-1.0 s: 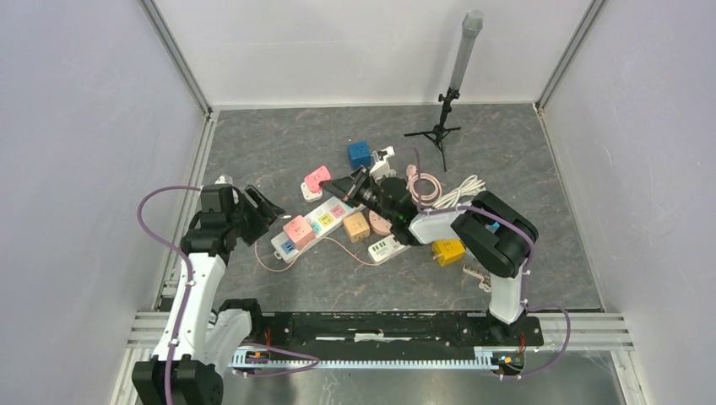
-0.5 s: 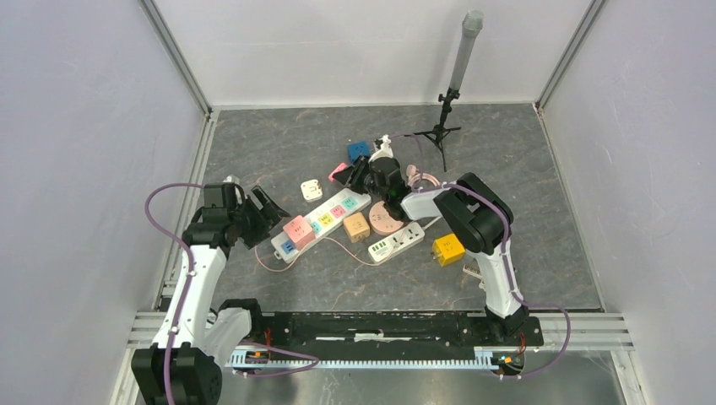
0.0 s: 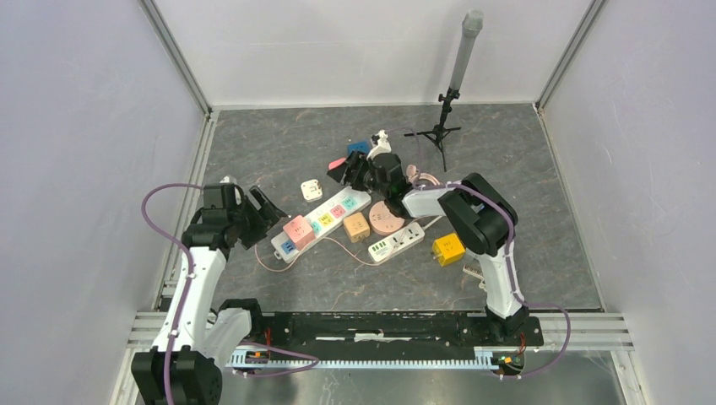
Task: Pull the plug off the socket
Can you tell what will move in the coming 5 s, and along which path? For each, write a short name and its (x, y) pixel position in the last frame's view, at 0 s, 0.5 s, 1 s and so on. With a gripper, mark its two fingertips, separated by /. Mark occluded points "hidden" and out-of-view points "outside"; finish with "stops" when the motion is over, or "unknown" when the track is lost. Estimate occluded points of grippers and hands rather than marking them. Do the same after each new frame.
robot's left gripper: (266, 233)/(285, 215) (258, 245)/(276, 227) (266, 255)/(277, 242) (275, 254)/(283, 245) (280, 249)/(286, 242) stops
robot's right gripper: (329, 172)/(344, 175) (306, 197)/(329, 182) (294, 240)/(315, 218) (292, 239)/(308, 224) (292, 237)/(308, 223) (295, 234)/(311, 222) (292, 231)/(309, 219) stops

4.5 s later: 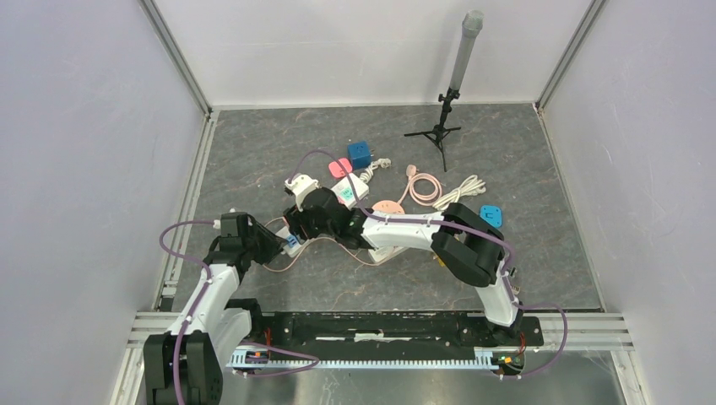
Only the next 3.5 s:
pink cube plug: hidden hidden (350, 177) (370, 177) (386, 180) (388, 185) stops
robot's left gripper: (282, 248)/(287, 242) (284, 248)/(288, 242) (283, 250)/(290, 242) (275, 239)/(294, 219) (270, 237)/(293, 220) (265, 232)/(290, 216) (247, 220)/(275, 206) (221, 221)/(253, 208)
robot's right gripper: (290, 229)/(306, 215) (293, 228)/(308, 215) (317, 186)/(334, 179) (374, 170)/(391, 171) (379, 180)/(395, 184) (391, 168)/(416, 170) (461, 174)/(494, 177) (601, 202)/(639, 225)

